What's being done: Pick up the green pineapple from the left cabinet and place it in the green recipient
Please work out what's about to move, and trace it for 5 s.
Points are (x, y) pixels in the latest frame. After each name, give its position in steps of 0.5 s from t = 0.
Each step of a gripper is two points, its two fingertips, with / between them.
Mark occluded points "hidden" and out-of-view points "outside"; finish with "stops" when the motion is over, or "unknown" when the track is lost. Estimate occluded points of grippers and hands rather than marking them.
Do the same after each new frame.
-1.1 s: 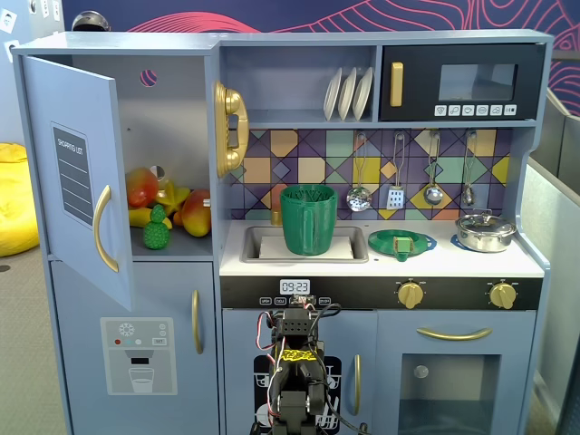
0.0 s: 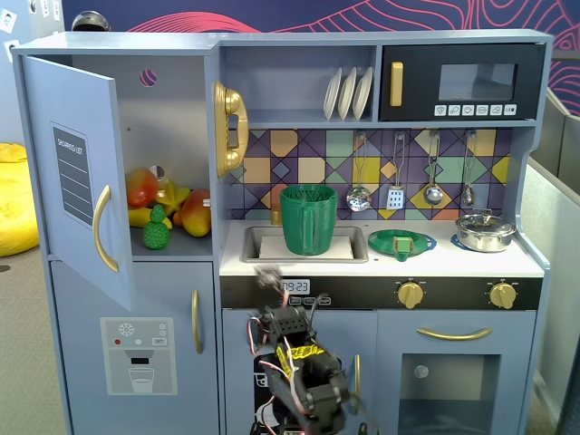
green toy pineapple: (157, 229) (157, 229) (157, 229) (157, 229) (157, 229) (157, 229) (157, 229) (157, 229) (154, 228) (167, 217) (231, 179)
gripper: (264, 340)/(264, 340) (211, 254)/(207, 229) (195, 239)/(194, 213) (184, 229)/(181, 204) (183, 225)/(179, 201) (177, 227)/(174, 203) (169, 225)/(166, 202) (162, 221)/(158, 200) (157, 222)/(155, 215) (165, 201)/(159, 196) (233, 171)/(227, 166)

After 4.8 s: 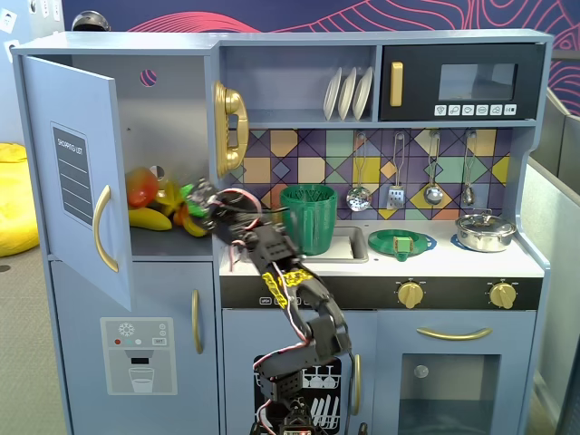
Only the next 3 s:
green toy pineapple: (197, 200) (282, 147) hidden hidden hidden hidden hidden
gripper: (202, 190)/(196, 185) (286, 141)/(283, 134) (314, 139)/(313, 132) (322, 151)/(321, 141) (322, 147)/(322, 121) (318, 207)/(315, 183) (316, 327)/(317, 309)

